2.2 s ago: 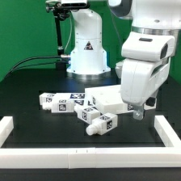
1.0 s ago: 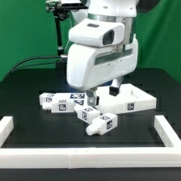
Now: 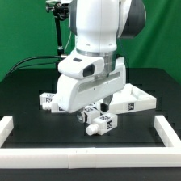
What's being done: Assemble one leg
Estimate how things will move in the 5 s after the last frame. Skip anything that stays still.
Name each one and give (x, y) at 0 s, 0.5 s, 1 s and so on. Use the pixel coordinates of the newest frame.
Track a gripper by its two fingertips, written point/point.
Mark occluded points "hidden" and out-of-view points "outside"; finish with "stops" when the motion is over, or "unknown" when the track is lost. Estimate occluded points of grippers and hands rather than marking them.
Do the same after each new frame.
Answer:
white table leg with tags: (88, 114) (87, 114) (85, 114) (84, 114) (83, 115) (83, 115) (82, 115) (71, 116) (52, 117) (49, 118) (49, 118)
gripper: (84, 120)/(102, 111) (85, 124)/(102, 115) (92, 120)/(95, 118) (94, 119)/(94, 119) (80, 115)/(90, 111) (72, 120)/(92, 112) (72, 121)/(92, 112) (68, 119)/(75, 115) (43, 121)/(51, 117) (48, 119)/(65, 112) (79, 105)/(103, 100)

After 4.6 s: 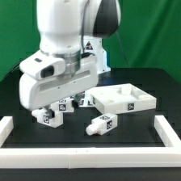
white table leg with tags: (102, 124) (102, 124) (102, 124) (102, 124) (102, 124) (102, 124) (103, 124) (88, 118) (71, 111) (56, 105) (43, 101)
gripper: (54, 116)/(70, 109) (80, 106)/(104, 101) (80, 105)/(105, 102) (86, 112)/(114, 112) (88, 114)/(115, 116) (91, 122)/(117, 126) (98, 123)/(110, 125) (82, 117)/(93, 119) (79, 116)/(91, 117) (52, 119)/(64, 120) (35, 98)/(46, 98)

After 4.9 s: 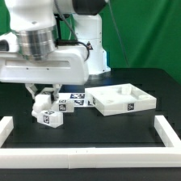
white table leg with tags: (44, 100) (36, 102) (28, 104) (20, 106) stops
gripper: (39, 98)/(50, 99) (35, 98)/(47, 99) (13, 98)/(24, 97) (13, 105)/(23, 106) (10, 105)/(29, 105) (48, 89)/(73, 87) (52, 90)/(76, 89) (82, 88)/(105, 87) (77, 88)/(100, 88) (86, 95)/(107, 94) (82, 102)/(103, 100)

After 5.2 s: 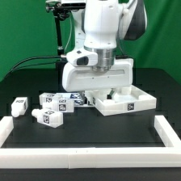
white square tabletop: (120, 99) (120, 99) (119, 99) (118, 99) (118, 99) (118, 99) (118, 99) (117, 100) (113, 93) (110, 91) (107, 103)
gripper: (84, 103)/(105, 101) (88, 103)/(105, 101) (89, 92)/(90, 92) (83, 84)/(83, 84) (79, 90)/(95, 88) (80, 100)/(101, 98) (82, 102)/(98, 101) (89, 101)/(91, 101) (81, 88)/(83, 87) (77, 86)/(80, 86) (70, 99)/(72, 99)

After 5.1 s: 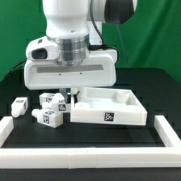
white square tabletop: (107, 106) (109, 113) (111, 120) (113, 127) (115, 131) (117, 134) (128, 135) stops
gripper: (71, 102)/(73, 102) (71, 103)/(73, 103) (73, 116)/(76, 116) (74, 119)/(77, 119) (75, 122)/(78, 122) (78, 128)/(80, 128) (88, 132)/(91, 132) (88, 133)/(91, 133) (66, 120)/(95, 119) (61, 113)/(90, 110) (57, 114)/(84, 110)

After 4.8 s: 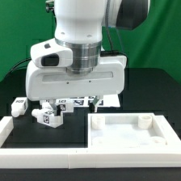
white table leg with tags: (49, 118) (49, 118) (49, 118) (49, 118) (49, 118) (49, 118) (49, 118) (49, 118) (59, 96) (58, 91) (68, 85)
gripper: (60, 114)/(89, 111) (54, 116)/(75, 109) (54, 118)/(74, 109) (50, 115)/(72, 108) (47, 115)/(70, 108) (47, 116)/(70, 110) (39, 120)/(62, 114) (46, 119)/(59, 116) (55, 97)/(66, 95) (52, 92)/(64, 89) (78, 77)/(90, 75)

